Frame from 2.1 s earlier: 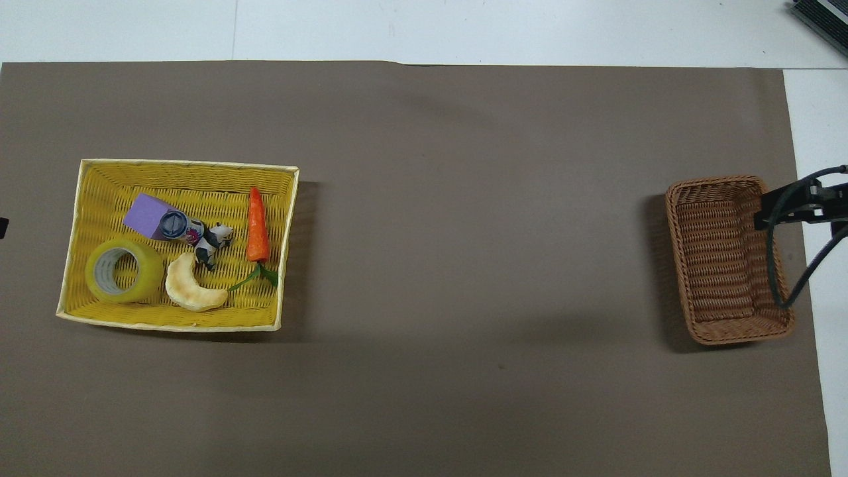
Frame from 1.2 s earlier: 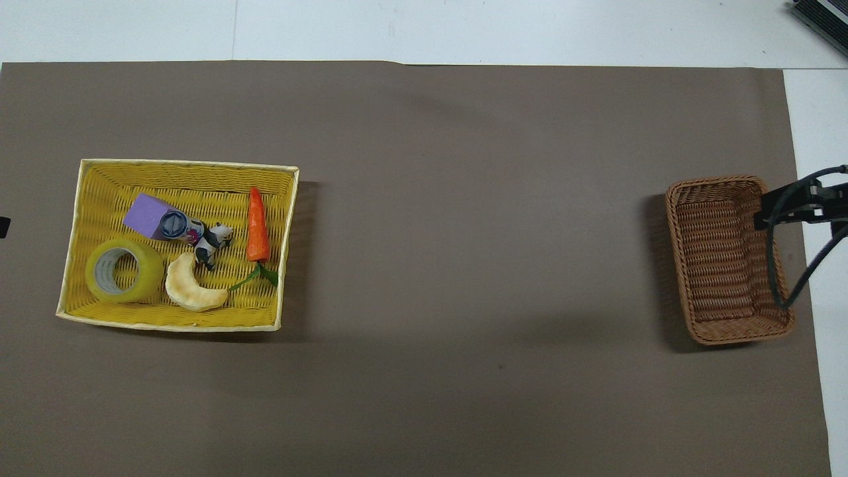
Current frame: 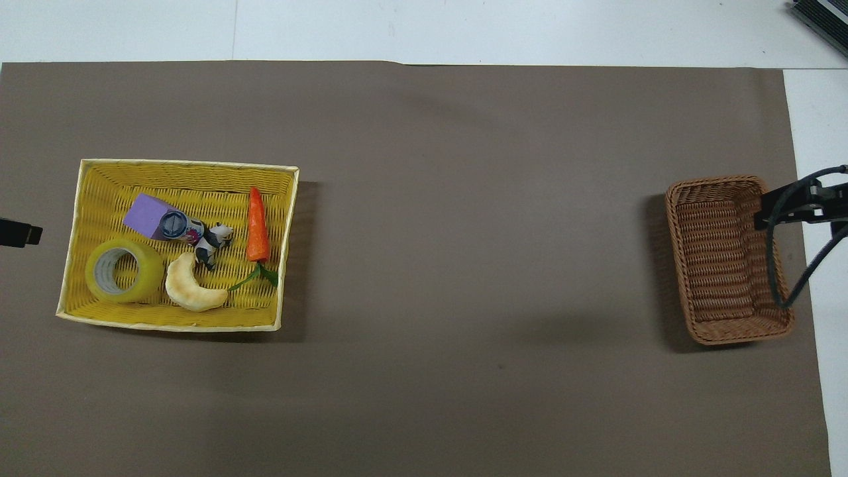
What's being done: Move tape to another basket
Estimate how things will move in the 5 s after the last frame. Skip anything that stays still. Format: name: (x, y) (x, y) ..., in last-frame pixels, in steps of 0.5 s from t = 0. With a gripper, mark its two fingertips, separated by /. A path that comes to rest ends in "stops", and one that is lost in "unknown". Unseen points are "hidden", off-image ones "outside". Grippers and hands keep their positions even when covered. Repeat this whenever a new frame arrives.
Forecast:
yellow tape roll: (125, 270) (125, 270) (125, 270) (125, 270) (124, 270) (121, 265) (116, 240) (148, 228) (232, 220) (317, 218) (390, 220)
robot's left gripper: (27, 233)/outside (90, 248)/(31, 235) (112, 268)/(60, 254) (114, 275)/(69, 255) (110, 263)/(75, 243) (110, 250)/(94, 242) (84, 227)/(73, 221) (117, 218)/(105, 214) (216, 215)/(203, 213) (293, 216)/(280, 216) (367, 222)/(355, 223)
robot's right gripper: (834, 229)/(761, 222) (834, 229)/(761, 222) (834, 230)/(761, 222) (832, 233)/(759, 226) (834, 238)/(762, 230) (832, 245)/(760, 236) (828, 248)/(756, 240) (788, 250)/(724, 241) (716, 251)/(667, 242) (624, 249)/(585, 244) (540, 238)/(504, 233)

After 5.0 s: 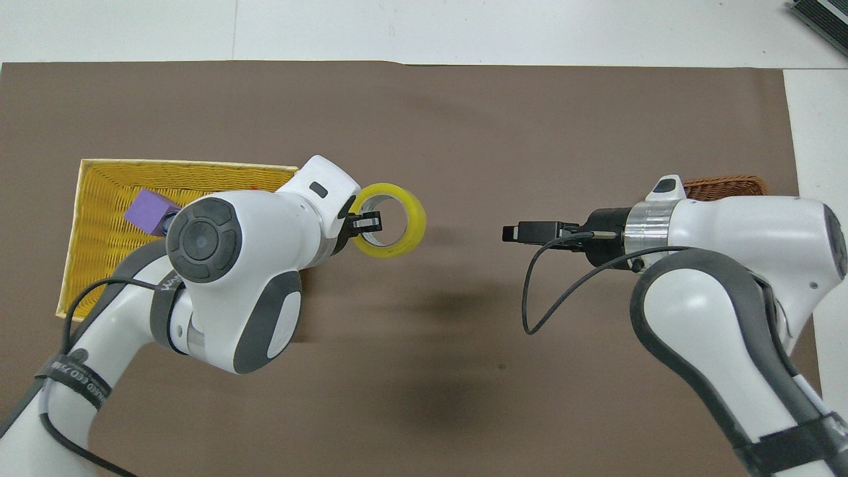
yellow tape roll: (388, 220) (408, 225) (413, 229) (412, 229) (405, 227) (404, 227) (404, 228) (403, 230) (414, 237) (463, 242) (547, 236)
robot's left gripper: (362, 220)/(350, 222) (385, 226)/(373, 228) (390, 230)/(378, 232) (390, 230)/(378, 232) (384, 227)/(372, 230) (384, 227)/(372, 229) (383, 229)/(372, 231) (392, 227)/(367, 231) (405, 219)/(353, 227) (375, 208)/(321, 219) (281, 190)/(222, 196)
robot's right gripper: (543, 240)/(506, 235) (508, 232)/(471, 229) (482, 219)/(443, 216) (464, 218)/(426, 215) (441, 216)/(416, 214) (441, 216)/(416, 214) (441, 219)/(416, 216) (438, 226)/(414, 223) (441, 237)/(417, 235) (491, 244)/(467, 243) (582, 226)/(557, 223)

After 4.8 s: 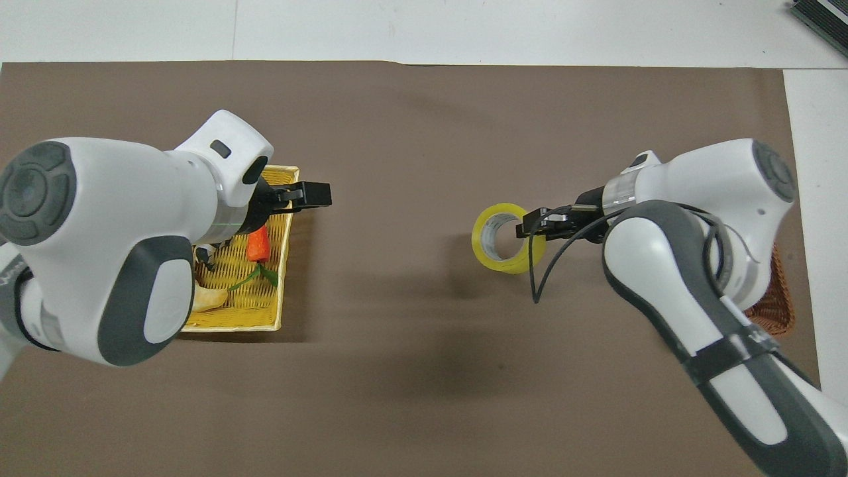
yellow tape roll: (507, 238) (601, 232) (699, 244) (756, 274) (734, 282) stops
robot's left gripper: (324, 197)/(268, 206) (217, 177)/(152, 178) (57, 182)/outside (26, 208)/outside (22, 223)/outside stops
robot's right gripper: (539, 235)/(516, 233) (632, 222)/(604, 220) (740, 228)/(707, 225) (807, 272)/(773, 268) (802, 264)/(747, 260) (834, 197)/(768, 192) (822, 186)/(746, 186) (796, 191)/(721, 192) (806, 192)/(732, 192) (806, 192)/(732, 192) (835, 200)/(760, 196)

